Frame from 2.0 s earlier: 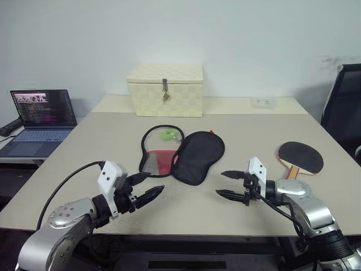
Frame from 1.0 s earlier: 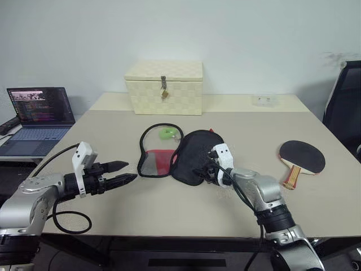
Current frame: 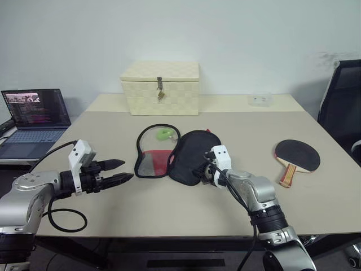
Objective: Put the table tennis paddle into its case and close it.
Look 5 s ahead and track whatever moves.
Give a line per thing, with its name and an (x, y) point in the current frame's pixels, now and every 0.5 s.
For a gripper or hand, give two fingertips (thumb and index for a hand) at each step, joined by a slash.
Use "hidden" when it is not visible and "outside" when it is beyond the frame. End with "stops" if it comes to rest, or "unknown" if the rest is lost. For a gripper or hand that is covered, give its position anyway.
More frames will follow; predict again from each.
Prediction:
table tennis paddle: (296, 160) (297, 160) (298, 160) (298, 160) (298, 160) (298, 160) (296, 159) (289, 156) (283, 150) (232, 146) (227, 154)
black and red paddle case: (177, 155) (186, 157) (195, 159) (205, 163) stops
green ring zipper pull: (165, 134) (169, 136) (174, 139) (180, 142) stops
left gripper: (125, 162)/(134, 174) (138, 162)/(146, 176) (151, 163)/(157, 178) (157, 164)/(164, 180) (160, 166)/(165, 182) (163, 166)/(168, 182) (168, 163)/(173, 180) (168, 163)/(173, 180) (164, 164)/(169, 181) (159, 163)/(164, 180) (153, 161)/(159, 178)
right gripper: (197, 169)/(192, 172) (211, 172)/(207, 175) (226, 175)/(222, 178) (240, 177)/(237, 180) (250, 163)/(238, 174) (277, 156)/(261, 167) (293, 165)/(278, 171) (290, 165)/(282, 167) (285, 159)/(278, 161) (239, 158)/(231, 160) (236, 167)/(227, 168)

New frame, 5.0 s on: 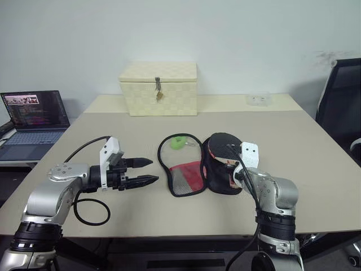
table tennis paddle: (227, 154) (226, 156) (226, 157) (227, 158) (231, 158) (234, 159) (230, 158) (231, 158) (229, 158) (226, 159) (216, 162)
black and red paddle case: (203, 164) (203, 164) (203, 164) (204, 164) (209, 163) (217, 160) (228, 163) (230, 163) (228, 163) (225, 164) (215, 167)
green ring zipper pull: (178, 142) (178, 142) (178, 142) (180, 142) (183, 141) (188, 140) hidden (184, 141) (183, 141) (181, 142) (178, 143)
left gripper: (153, 161)/(159, 178) (149, 162)/(156, 176) (144, 162)/(151, 174) (148, 164)/(151, 169) (166, 159)/(167, 161) (193, 145)/(193, 147) (222, 134)/(222, 135) (182, 145)/(182, 146) (178, 142)/(179, 143) (177, 142)/(177, 144) (172, 155)/(173, 157)
right gripper: (236, 167)/(227, 168) (232, 161)/(220, 166) (228, 154)/(213, 164) (227, 152)/(214, 167) (231, 152)/(217, 167) (245, 152)/(230, 166) (265, 148)/(247, 160) (261, 155)/(245, 166) (249, 158)/(236, 168) (239, 165)/(231, 172) (222, 173)/(220, 176)

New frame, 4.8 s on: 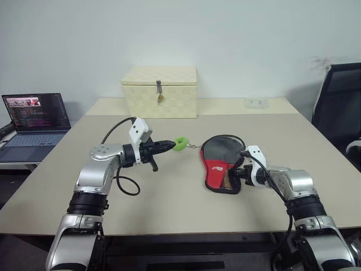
table tennis paddle: (223, 159) (204, 166) (206, 178) (210, 182) stops
black and red paddle case: (223, 164) (203, 172) (205, 186) (212, 190) (211, 191) (212, 191) (212, 191) stops
green ring zipper pull: (180, 143) (174, 143) (181, 148) (183, 151) (184, 151) (186, 150) (186, 150) (186, 149) (186, 148) (187, 147) (188, 147)
left gripper: (175, 143)/(176, 145) (168, 173)/(168, 174) (173, 187)/(173, 189) (174, 190)/(174, 192) (173, 190)/(173, 192) (164, 160)/(167, 163) (170, 156)/(174, 160) (176, 153)/(181, 158) (182, 151)/(185, 154) (183, 151)/(186, 154) (185, 151)/(188, 153)
right gripper: (231, 169)/(228, 172) (208, 180)/(206, 182) (212, 192)/(211, 195) (221, 193)/(219, 196) (224, 199)/(220, 207) (213, 164)/(200, 176) (210, 169)/(197, 181) (208, 175)/(195, 186) (205, 180)/(192, 191) stops

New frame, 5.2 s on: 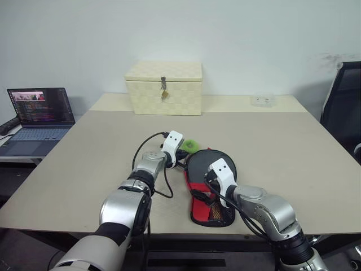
table tennis paddle: (212, 180) (212, 180) (214, 182) (215, 183) (216, 185) (216, 186) (215, 186) (211, 185) stops
black and red paddle case: (212, 187) (212, 188) (213, 190) (214, 191) (215, 193) (215, 195) (214, 195) (211, 194) stops
green ring zipper pull: (189, 147) hidden hidden hidden (210, 134) (212, 135) hidden (210, 148) stops
white handheld controller: hidden hidden hidden (12, 104) (25, 101) (32, 106) (20, 123) hidden hidden hidden hidden
left gripper: (186, 151)/(188, 153) (190, 147)/(192, 150) (195, 145)/(198, 147) (203, 142)/(205, 144) (209, 139)/(211, 141) (211, 140)/(213, 142) (218, 150)/(219, 152) (197, 140)/(207, 150) (174, 139)/(185, 150) (164, 156)/(174, 170) (163, 160)/(173, 174)
right gripper: (203, 180)/(190, 191) (204, 184)/(191, 196) (206, 190)/(193, 202) (207, 194)/(194, 207) (207, 196)/(194, 209) (207, 198)/(194, 212) (206, 198)/(193, 212) (204, 196)/(190, 209) (206, 185)/(192, 200) (233, 172)/(219, 183) (237, 172)/(221, 178)
human hand: outside outside outside (18, 94)/(24, 100) (31, 92)/(36, 95) (39, 97)/(42, 99) (31, 115)/(41, 120) outside outside outside outside

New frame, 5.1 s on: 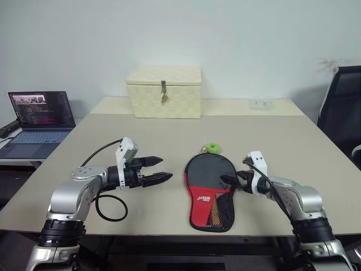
table tennis paddle: (211, 184) (209, 183) (208, 183) (208, 186) (206, 193) (205, 192) (208, 192) stops
black and red paddle case: (210, 192) (209, 191) (207, 191) (207, 194) (205, 201) (205, 200) (208, 200) stops
left gripper: (164, 160)/(173, 174) (162, 159)/(173, 174) (163, 159)/(173, 174) (164, 160)/(174, 176) (164, 163)/(174, 178) (168, 163)/(177, 180) (185, 169)/(193, 187) (189, 172)/(198, 189) (189, 172)/(197, 190) (189, 172)/(198, 190) (192, 172)/(201, 189)
right gripper: (236, 173)/(220, 177) (226, 161)/(212, 166) (223, 161)/(217, 163) (224, 163)/(221, 165) (222, 168)/(218, 171) (219, 168)/(208, 174) (229, 153)/(214, 157) (220, 145)/(205, 148) (214, 146)/(203, 153) (210, 148)/(204, 152) (220, 143)/(216, 146)

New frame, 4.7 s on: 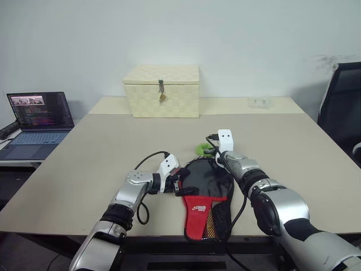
table tennis paddle: (208, 191) (210, 191) (213, 191) (216, 191) (217, 191) (218, 191) (218, 191) (217, 191) (217, 191) (217, 191) (220, 193)
black and red paddle case: (208, 199) (210, 199) (212, 200) (215, 200) (217, 200) (217, 200) (218, 200) (217, 200) (216, 199) (217, 200) (219, 201)
green ring zipper pull: (205, 150) (222, 142) (235, 160) (248, 178) (254, 189) (257, 190) (259, 191) (258, 189) (258, 188) (262, 196) (266, 223)
left gripper: (190, 172)/(199, 189) (193, 172)/(202, 189) (196, 172)/(204, 189) (199, 172)/(206, 190) (202, 172)/(209, 190) (203, 172)/(210, 190) (203, 172)/(210, 190) (209, 176)/(214, 196) (213, 178)/(216, 200) stops
right gripper: (209, 148)/(205, 152) (227, 139)/(223, 142) (240, 161)/(236, 164) (253, 182)/(250, 185) (261, 193)/(256, 197) (264, 187)/(255, 196) (264, 182)/(253, 195) (261, 182)/(250, 196) (259, 186)/(251, 196) (261, 197)/(258, 201) (267, 225)/(263, 230)

